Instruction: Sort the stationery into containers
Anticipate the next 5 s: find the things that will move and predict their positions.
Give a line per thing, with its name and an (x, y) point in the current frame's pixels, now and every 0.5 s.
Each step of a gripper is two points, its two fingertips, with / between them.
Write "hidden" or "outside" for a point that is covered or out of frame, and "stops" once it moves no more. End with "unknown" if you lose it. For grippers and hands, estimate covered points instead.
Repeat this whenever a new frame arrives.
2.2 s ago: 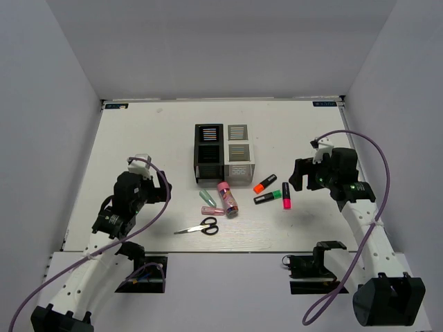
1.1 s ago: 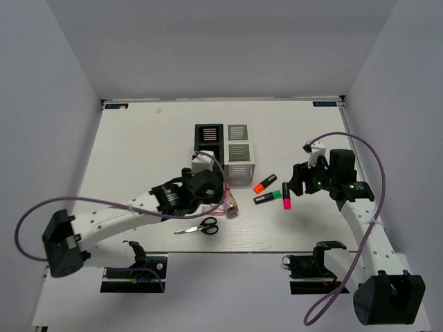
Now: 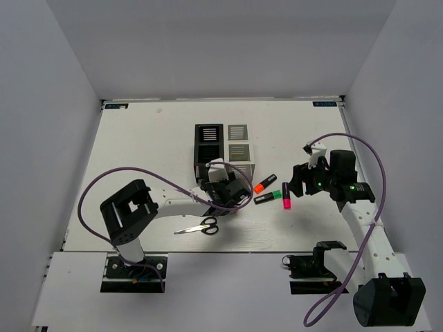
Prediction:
clear bottle with pink cap: hidden hidden hidden (225, 215) (225, 216) (225, 220) (225, 227) (224, 230) (223, 231) (225, 201) (224, 146)
robot's left gripper: (217, 193)/(234, 189) (220, 199)/(230, 195) (220, 210)/(231, 208) (217, 219)/(232, 217) (220, 222)/(232, 220) (220, 223)/(233, 222) (219, 235)/(234, 235) (214, 231)/(232, 231) (217, 225)/(228, 225) (228, 216)/(239, 219) (213, 116)/(225, 118)
robot's right gripper: (288, 186)/(302, 180) (288, 185)/(302, 180) (288, 185)/(303, 179) (289, 184)/(303, 178) (289, 184)/(303, 178) (289, 184)/(303, 178) (289, 184)/(303, 178) (289, 184)/(304, 178) (289, 184)/(304, 178) (296, 181)/(296, 181) (291, 184)/(299, 181)

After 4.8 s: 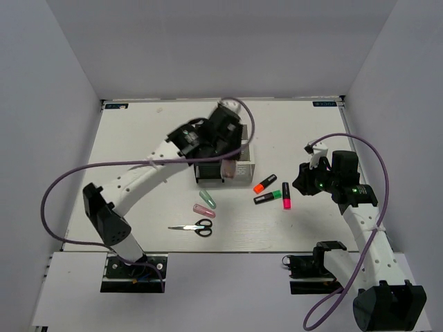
clear bottle with pink cap: (229, 162) (215, 123) (213, 125) (209, 129) (208, 131) (208, 131) hidden (208, 134) stops
robot's left gripper: (227, 152)/(240, 153) (214, 105)/(225, 109) (210, 107)/(220, 110) (205, 114)/(215, 117) (204, 123)/(214, 126) (203, 117)/(220, 122) (180, 146)/(202, 149) (158, 197)/(169, 197) (151, 195)/(169, 193) stops
robot's right gripper: (293, 183)/(298, 181) (291, 184)/(299, 181) (290, 185)/(298, 181) (290, 185)/(299, 181) (290, 185)/(299, 182) (289, 186)/(300, 181) (287, 196)/(289, 191) (277, 185)/(275, 172) (270, 178)/(266, 168) (270, 184)/(265, 176) (269, 187)/(265, 180)

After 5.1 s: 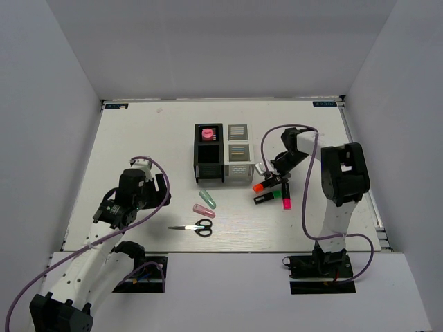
orange highlighter: (265, 184) (268, 190) (269, 190) hidden hidden hidden hidden hidden hidden (240, 136) (240, 136)
green highlighter: (267, 197) (270, 200) (280, 212) stops
robot's left gripper: (151, 196)/(169, 194) (151, 196)/(169, 194) (150, 197)/(168, 195) (150, 197)/(168, 195) (150, 197)/(169, 195) (150, 197)/(168, 195) (150, 197)/(168, 194) (150, 197)/(168, 194) (150, 197)/(168, 194) (164, 197)/(169, 197) (162, 200)/(177, 200)
robot's right gripper: (270, 187)/(266, 181) (276, 191)/(272, 186) (276, 190)/(274, 186) (281, 162)/(279, 157) (262, 123)/(260, 118) (249, 120)/(245, 117) (249, 124)/(246, 121) (249, 131)/(241, 124) (245, 119)/(245, 119) (289, 189)/(284, 171) (291, 213)/(285, 205)

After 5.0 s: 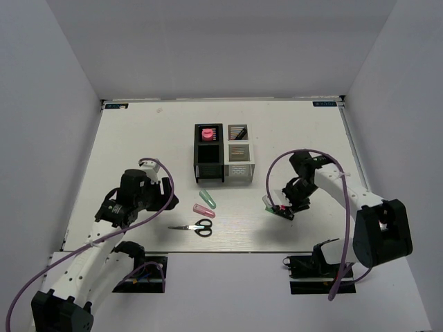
pink highlighter: (287, 196) (287, 196) (287, 196) (286, 196) (284, 192) (281, 184) (258, 136) (240, 111) (234, 115) (235, 125) (238, 138)
robot's right gripper: (291, 213)/(285, 205) (289, 200)/(281, 189) (293, 208)/(283, 197) (291, 203)/(282, 192) (290, 201)/(285, 195) (281, 189)/(278, 185) (256, 133)/(258, 128) (232, 110)/(233, 107) (231, 116)/(232, 113) (232, 122)/(233, 119) (234, 129)/(236, 124)

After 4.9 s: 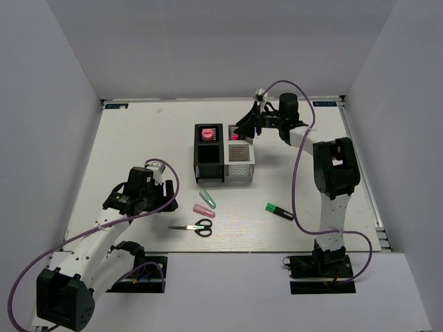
green highlighter: (280, 212) (280, 212) (280, 212) (280, 212) (280, 212) (281, 212) (273, 191) (246, 146) (224, 124) (227, 118) (231, 122)
robot's right gripper: (234, 131)/(236, 124) (248, 119)/(256, 108) (285, 203)/(289, 195) (277, 211)/(283, 200) (273, 211)/(279, 200) (275, 209)/(277, 205) (269, 200)/(271, 195) (232, 138)/(234, 133) (219, 120)/(221, 116) (222, 113)/(225, 109) (226, 121)/(229, 118)

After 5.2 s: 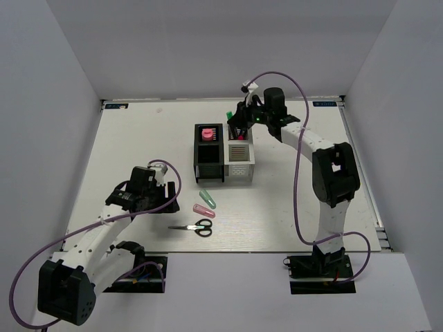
green highlighter: (232, 123) (235, 126) (235, 133) stops
small translucent pink tube: (204, 211) (204, 211) (204, 211) (204, 211) (204, 211) (205, 211) (205, 211) (205, 212) (205, 213) (207, 205) (213, 181)
robot's left gripper: (161, 208)/(178, 208) (161, 208)/(178, 208) (171, 207)/(171, 207) (181, 202)/(198, 196) (190, 204)/(198, 197) (194, 208)/(200, 201) (195, 210)/(202, 202) (194, 215)/(201, 208) (196, 214)/(201, 209) (199, 196)/(205, 193) (211, 150)/(218, 152)
robot's right gripper: (228, 121)/(231, 118) (229, 122)/(235, 117) (236, 118)/(236, 118) (270, 138)/(270, 138) (280, 170)/(281, 169) (284, 171)/(285, 171) (287, 170)/(288, 170) (291, 168)/(292, 168) (294, 167)/(295, 167) (291, 169)/(297, 167) (289, 171)/(294, 168)

